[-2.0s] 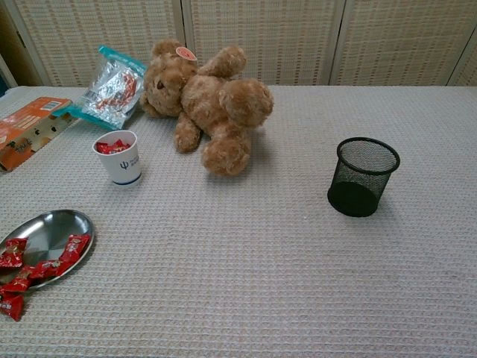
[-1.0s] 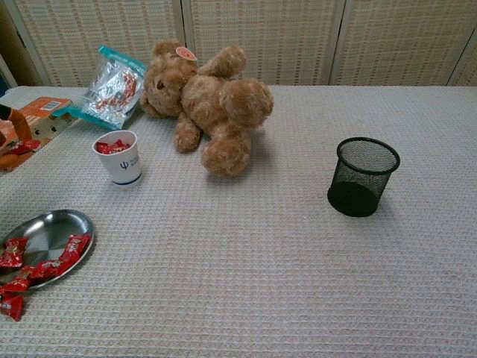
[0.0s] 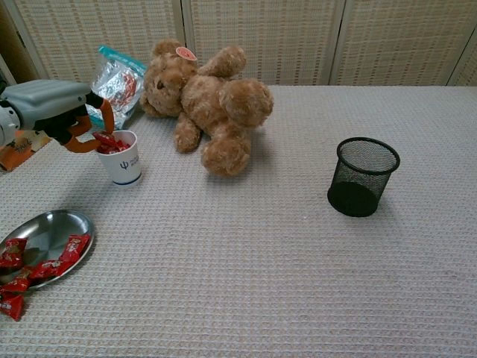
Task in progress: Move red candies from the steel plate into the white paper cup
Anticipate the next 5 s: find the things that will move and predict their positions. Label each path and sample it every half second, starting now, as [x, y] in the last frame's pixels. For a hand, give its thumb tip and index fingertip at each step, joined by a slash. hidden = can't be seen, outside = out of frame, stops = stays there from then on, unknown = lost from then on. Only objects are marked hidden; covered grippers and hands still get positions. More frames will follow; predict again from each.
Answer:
red wrapped candy: hidden hidden hidden hidden hidden hidden hidden hidden [0, 173] [63, 119] [98, 119]
robot hand with orange fingertips: [99, 143]/[110, 131] [101, 140]/[126, 103] [51, 177]/[79, 131] [0, 250]/[16, 207] outside outside outside outside [0, 181]/[8, 166] [70, 128]/[77, 119] [102, 128]/[108, 120]

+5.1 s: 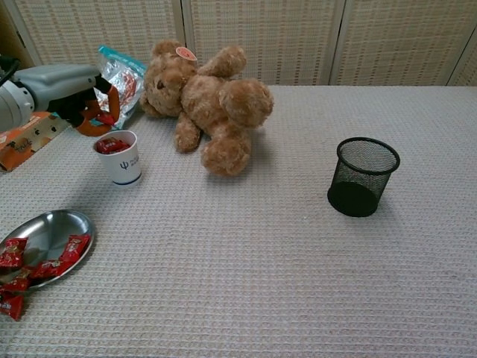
red wrapped candy: [105, 119] [112, 128] [117, 136] [120, 140] stops
robot hand with orange fingertips: [109, 128]/[115, 120] [110, 133]/[118, 123] [98, 141]/[113, 126] [69, 167]/[93, 144] [6, 229]/[37, 200] outside outside outside outside outside outside

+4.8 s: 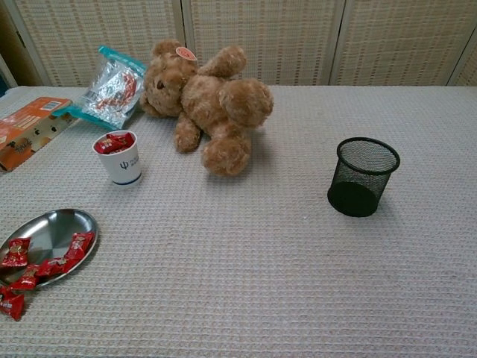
red wrapped candy: hidden hidden [68, 119] [105, 123] [114, 133] [119, 137] [120, 138] [119, 138] [115, 139] stops
robot hand with orange fingertips: outside outside [71, 126]/[73, 112] [107, 130]/[110, 116] [114, 139]/[121, 124] [116, 140]/[128, 122] [112, 138]/[122, 121] [108, 142]/[117, 128] [105, 150]/[119, 133] [104, 152]/[119, 140] [106, 152]/[122, 135]

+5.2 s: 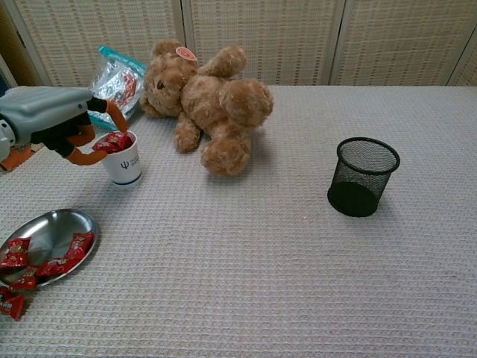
red wrapped candy: [9, 305] [9, 305] [9, 305] [9, 305] [8, 305] [7, 305] [5, 295] [8, 219] [53, 147] [103, 125] [120, 139]
robot hand with orange fingertips: [106, 153]/[124, 131] [58, 183]/[83, 154] [10, 265]/[36, 235] [0, 302]/[19, 277] [0, 313]/[14, 293] [0, 312]/[10, 295] [0, 304]/[3, 287] [4, 228]/[5, 211] [50, 156]/[52, 140] [101, 131]/[104, 118] [115, 140]/[120, 129]

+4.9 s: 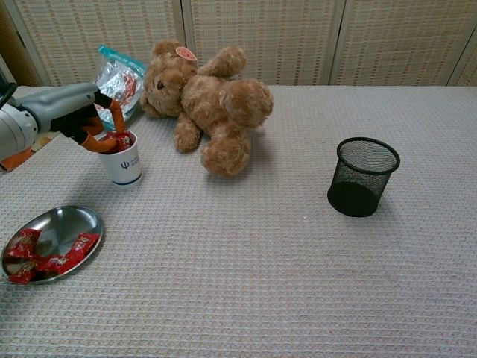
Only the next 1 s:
robot hand with orange fingertips: [116, 142]/[121, 131] [112, 134]/[119, 122] [22, 156]/[45, 114]

